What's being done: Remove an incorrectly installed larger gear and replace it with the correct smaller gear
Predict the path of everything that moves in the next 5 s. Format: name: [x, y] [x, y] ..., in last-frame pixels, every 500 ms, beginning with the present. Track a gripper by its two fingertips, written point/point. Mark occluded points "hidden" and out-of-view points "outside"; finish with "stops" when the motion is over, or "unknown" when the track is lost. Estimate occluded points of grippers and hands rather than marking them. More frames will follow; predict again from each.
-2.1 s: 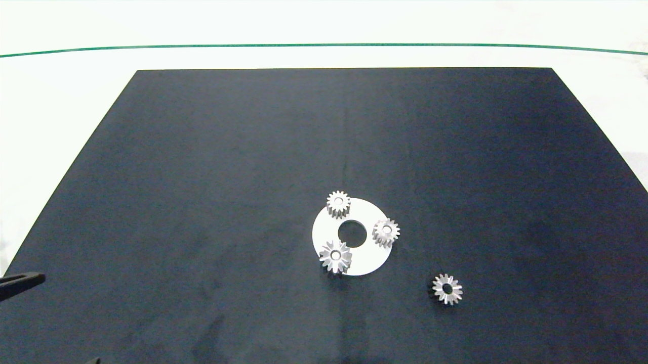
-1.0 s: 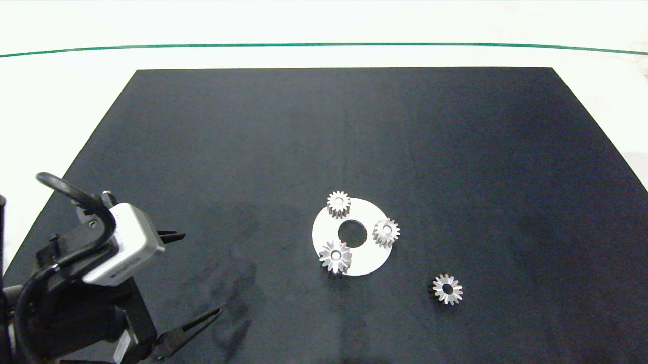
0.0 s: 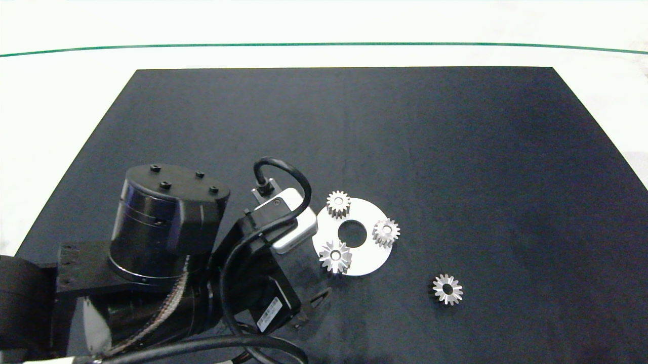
robot's left gripper: [286, 226]/[327, 286] [302, 230]/[341, 285] [310, 227]/[350, 279] [317, 233]/[356, 285] [321, 233]/[360, 283] [322, 234]/[356, 277] [325, 237]/[353, 272] [329, 240]/[351, 268] [333, 243]/[349, 263] [335, 242]/[344, 254] [329, 246]/[336, 255]

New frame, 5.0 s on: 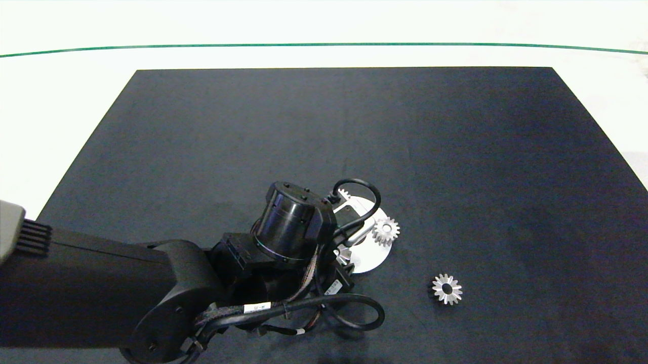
robot's left gripper: [329, 246]/[336, 255] [330, 244]/[338, 253] [327, 245]/[334, 255] [322, 241]/[330, 251] [308, 218]/[347, 269] [306, 223]/[345, 275] [307, 229]/[345, 280] [310, 233]/[345, 280] [315, 236]/[343, 275] [317, 240]/[340, 271] [321, 244]/[338, 267]

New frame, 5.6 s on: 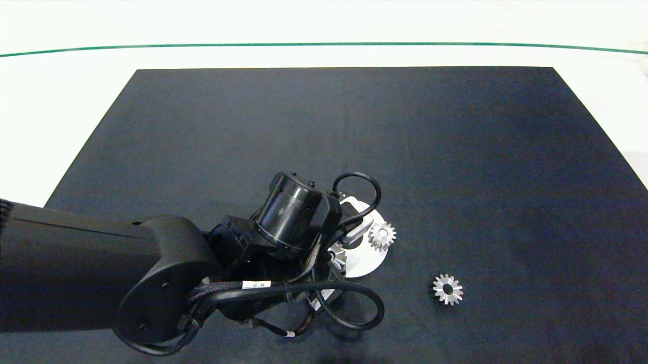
larger silver gear: [330, 257] [333, 254] [330, 253] [325, 247] [301, 240] [262, 233] [249, 236] [245, 243] stops
robot's left gripper: [325, 249]/[335, 263] [328, 247]/[336, 259] [326, 246]/[334, 258] [320, 243]/[328, 255] [303, 230]/[312, 241] [257, 229]/[265, 238] [242, 233]/[251, 241] [227, 223]/[265, 262] [224, 221]/[264, 259] [213, 203]/[260, 242] [138, 161]/[202, 193]

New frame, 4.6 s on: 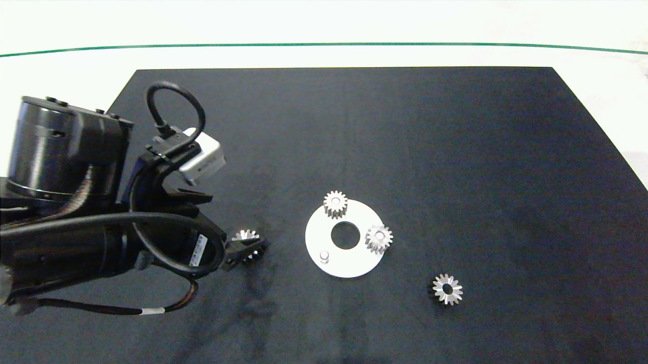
robot's left gripper: [205, 196]/[255, 235] [115, 152]/[184, 183] [2, 121]/[93, 146] outside/[36, 131] outside/[25, 132] outside/[22, 134] outside/[18, 133] outside/[19, 139] outside/[15, 139] outside/[15, 139] outside/[18, 150]
robot's right gripper: outside outside [547, 317]/[582, 253] [464, 319]/[495, 258] [419, 303]/[451, 254] [416, 305]/[445, 258] [429, 301]/[453, 261] [431, 298]/[451, 267] [433, 294]/[448, 272] [436, 293]/[447, 278] [438, 293]/[446, 282]

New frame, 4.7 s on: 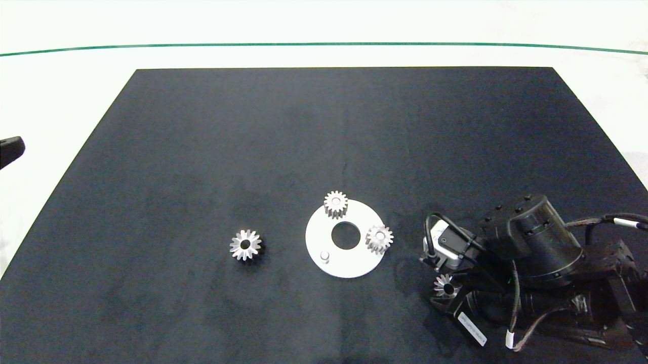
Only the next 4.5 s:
smaller silver gear: [448, 289] [445, 284] [422, 269] [385, 263] [345, 258] [333, 255] [330, 253] [325, 250] [322, 252] hidden
robot's left gripper: outside/[14, 139] outside/[14, 151] outside/[2, 161] outside outside outside outside outside outside outside
robot's right gripper: [438, 292]/[446, 280] [434, 285]/[442, 274] [411, 271]/[419, 259] [358, 256]/[367, 243] [331, 261]/[339, 249] [321, 261]/[330, 248] [320, 258]/[328, 246] [314, 253]/[323, 242] [312, 255]/[321, 244] [296, 278]/[333, 227]

